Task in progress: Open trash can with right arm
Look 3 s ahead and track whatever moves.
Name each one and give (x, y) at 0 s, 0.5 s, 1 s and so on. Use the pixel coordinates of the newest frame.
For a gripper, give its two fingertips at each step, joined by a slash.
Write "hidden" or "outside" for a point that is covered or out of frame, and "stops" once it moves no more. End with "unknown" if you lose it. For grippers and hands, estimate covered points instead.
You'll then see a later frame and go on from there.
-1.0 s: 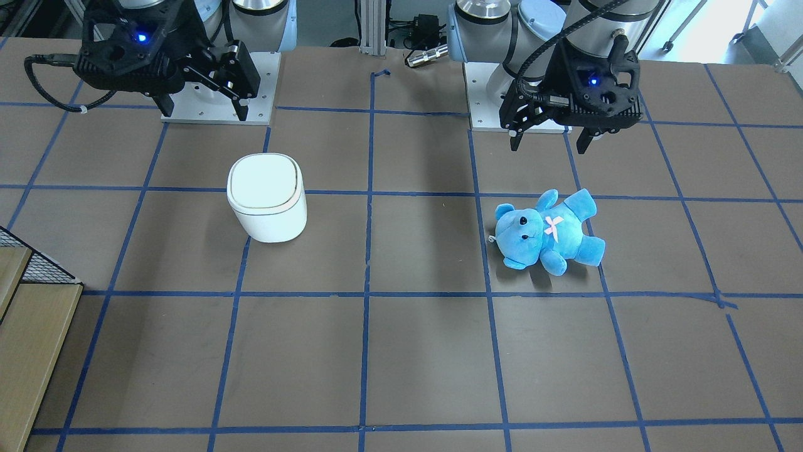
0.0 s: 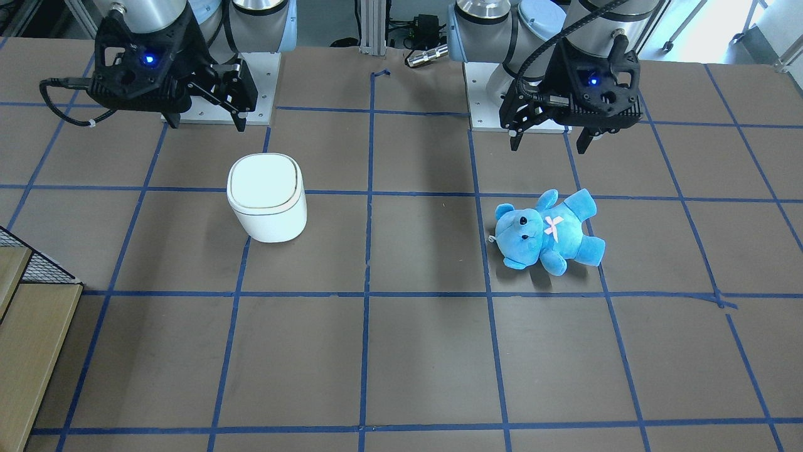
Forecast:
white trash can lid: (263, 180) (263, 180) (263, 180) (264, 179) (265, 177) (268, 172) (272, 165)
robot's right gripper: (241, 127)/(179, 123) (249, 152)/(197, 148) (244, 165)/(232, 164) (247, 175)/(247, 175) (251, 174)/(244, 174) (262, 146)/(218, 143) (256, 127)/(194, 123)

